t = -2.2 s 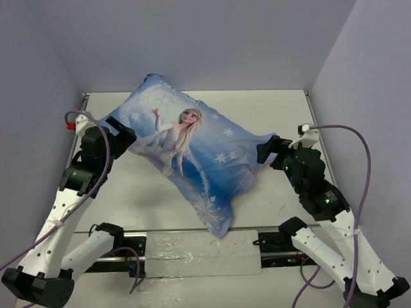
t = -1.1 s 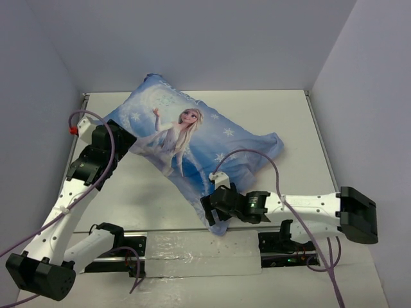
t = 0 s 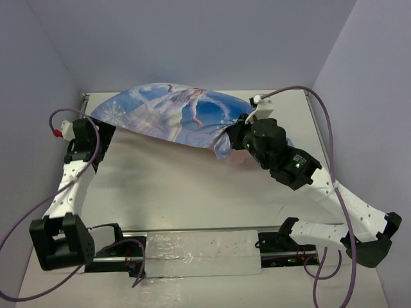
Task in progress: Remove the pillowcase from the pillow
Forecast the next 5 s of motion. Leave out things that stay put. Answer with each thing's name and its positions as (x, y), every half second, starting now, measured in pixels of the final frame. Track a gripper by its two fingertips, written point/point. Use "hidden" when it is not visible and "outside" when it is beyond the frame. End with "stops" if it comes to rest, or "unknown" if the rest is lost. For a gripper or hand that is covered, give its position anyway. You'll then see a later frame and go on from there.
blue and pink printed pillowcase: (186, 122) (183, 119) (182, 116) (184, 120) (180, 136) (173, 144) (173, 133) (173, 133) (173, 133) (176, 133) (183, 135)
white pillow: hidden hidden hidden hidden hidden hidden hidden hidden hidden (180, 128) (190, 128)
robot's left gripper: (105, 147)/(113, 127) (102, 131)/(104, 112) (108, 107)/(108, 107) (92, 85)/(92, 85) (41, 70)/(41, 70) (85, 90)/(96, 73) (131, 83)/(150, 73) (168, 111)/(188, 108) (168, 112)/(188, 109) (164, 112)/(183, 107) (167, 109)/(186, 108)
robot's right gripper: (228, 128)/(228, 128) (228, 123)/(228, 123) (227, 123)/(227, 123) (239, 120)/(239, 120) (282, 107)/(282, 107) (237, 109)/(258, 114) (241, 115)/(264, 117) (224, 127)/(245, 123) (236, 126)/(254, 125) (255, 130)/(255, 130) (260, 140)/(260, 140)

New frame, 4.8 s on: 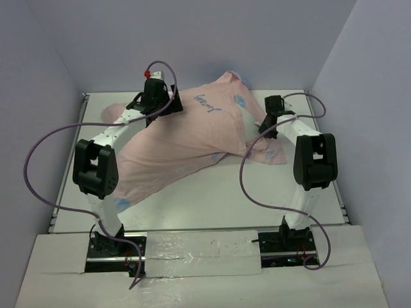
blue and pink printed pillowcase: (183, 135) (182, 134) (181, 135) (181, 134) (179, 132) (169, 132) (150, 139) (147, 144) (143, 154) stops
white pillow: (190, 128) (189, 128) (189, 128) (189, 127) (187, 124) (179, 125) (159, 132) (154, 142) (150, 152) stops
robot's left gripper: (162, 111)/(181, 107) (217, 114)/(233, 127) (239, 122)/(251, 139) (236, 118)/(247, 135) (235, 111)/(235, 111) (204, 86)/(204, 86) (179, 109)/(179, 109) (183, 140)/(183, 140) (187, 160)/(188, 160) (201, 155)/(222, 167) (200, 151)/(221, 161)
robot's right gripper: (265, 136)/(265, 136) (255, 134)/(255, 134) (253, 136)/(253, 136) (251, 135)/(251, 135) (252, 129)/(252, 129) (256, 124)/(256, 124) (226, 134)/(226, 134) (216, 142)/(216, 142) (240, 146)/(251, 149) (257, 143)/(273, 148) (255, 144)/(271, 149)

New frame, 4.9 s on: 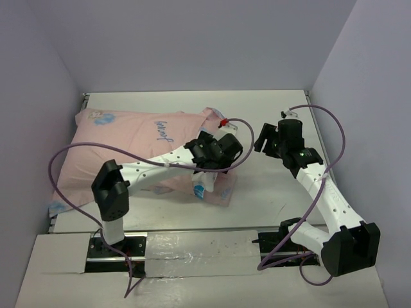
blue and pink printed pillowcase: (143, 156) (137, 154) (128, 152) (126, 152) (130, 152) (132, 152) (141, 151) (149, 150) (156, 134) (151, 132) (154, 143)
white pillow: (149, 153) (142, 152) (130, 151) (128, 151) (131, 149) (133, 148) (142, 146) (151, 143) (160, 128) (159, 128) (168, 129)
robot's left gripper: (199, 153)/(220, 162) (193, 151)/(211, 158) (174, 158)/(192, 165) (179, 164)/(179, 164) (180, 152)/(180, 152) (179, 152)/(179, 152) (187, 148)/(187, 148) (190, 151)/(190, 151) (184, 138)/(184, 138) (180, 132)/(181, 132) (198, 108)/(198, 108)
robot's right gripper: (255, 144)/(271, 148) (255, 145)/(271, 149) (254, 144)/(269, 149) (253, 143)/(268, 147) (231, 144)/(245, 142) (184, 153)/(195, 143) (198, 140)/(198, 140) (237, 126)/(237, 126) (228, 92)/(228, 92) (219, 119)/(219, 119) (201, 122)/(201, 122)

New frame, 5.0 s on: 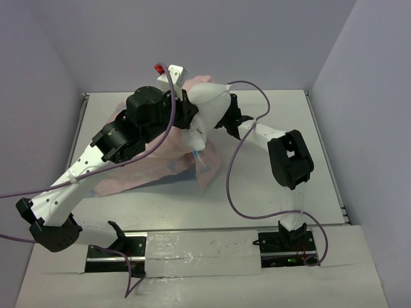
blue and pink printed pillowcase: (154, 144) (153, 146) (157, 145) (157, 145) (156, 145) (156, 144) (197, 138) (207, 135) (199, 131) stops
white pillow: (168, 129) (167, 131) (166, 135) (166, 137) (165, 138) (167, 137) (208, 131) (216, 128) (209, 123) stops
robot's left gripper: (198, 107)/(198, 107) (204, 112)/(205, 112) (208, 123)/(208, 123) (213, 129)/(213, 129) (213, 133)/(213, 133) (202, 131)/(223, 139) (189, 156)/(209, 160) (221, 175)/(238, 183) (187, 181)/(201, 177) (202, 160)/(210, 159) (212, 158)/(212, 158)
robot's right gripper: (200, 122)/(200, 122) (226, 112)/(242, 118) (233, 118)/(247, 126) (231, 113)/(240, 123) (212, 115)/(222, 126) (216, 118)/(216, 118) (282, 118)/(282, 118) (276, 121)/(276, 121) (267, 108)/(267, 108) stops

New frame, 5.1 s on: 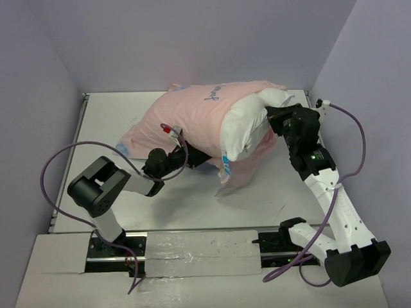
blue and pink printed pillowcase: (200, 130) (196, 124) (190, 116) (186, 116) (186, 120) (184, 120) (178, 120) (170, 121) (168, 122) (165, 125) (159, 126)
white pillow: (210, 121) (210, 116) (203, 115) (194, 123) (194, 124) (192, 124) (183, 120) (168, 115) (164, 116) (159, 116) (156, 114)
robot's left gripper: (213, 154)/(213, 154) (174, 138)/(174, 138) (165, 133)/(165, 133) (147, 144)/(165, 132) (182, 135)/(203, 140) (201, 138)/(223, 150) (204, 136)/(204, 136) (160, 123)/(160, 123) (154, 121)/(155, 121) (152, 120)/(152, 120) (133, 112)/(133, 112)
robot's right gripper: (267, 108)/(267, 108) (269, 97)/(269, 97) (245, 110)/(245, 110) (236, 126)/(236, 126) (230, 128)/(230, 128) (226, 131)/(226, 131) (219, 132)/(224, 132) (238, 110)/(253, 103) (214, 128)/(224, 121) (207, 130)/(208, 130) (211, 91)/(211, 91)

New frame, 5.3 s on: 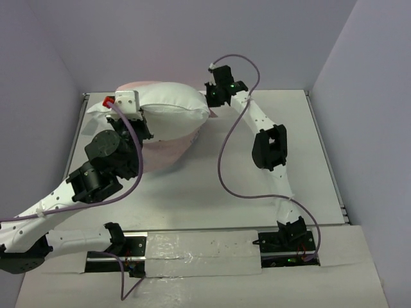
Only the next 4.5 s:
blue and pink printed pillowcase: (155, 125) (163, 120) (171, 118) (175, 117) (175, 117) (173, 116) (170, 114) (168, 113) (168, 112) (164, 111)
white pillow: (156, 113) (178, 111) (202, 118) (205, 126) (204, 126) (201, 125) (199, 120) (201, 117) (202, 116) (201, 112)
robot's left gripper: (138, 105)/(138, 105) (150, 94)/(150, 94) (221, 125)/(221, 125) (236, 147)/(236, 147) (237, 148)/(238, 148) (234, 151)/(234, 151) (206, 143)/(228, 151) (168, 170)/(188, 167) (184, 156)/(202, 154) (163, 134)/(163, 134)
robot's right gripper: (207, 106)/(207, 106) (219, 116)/(233, 117) (256, 126)/(273, 135) (252, 124)/(262, 138) (249, 135)/(259, 148) (232, 140)/(232, 140) (240, 120)/(240, 120) (241, 103)/(241, 104) (241, 102)/(242, 102) (249, 98)/(249, 98)

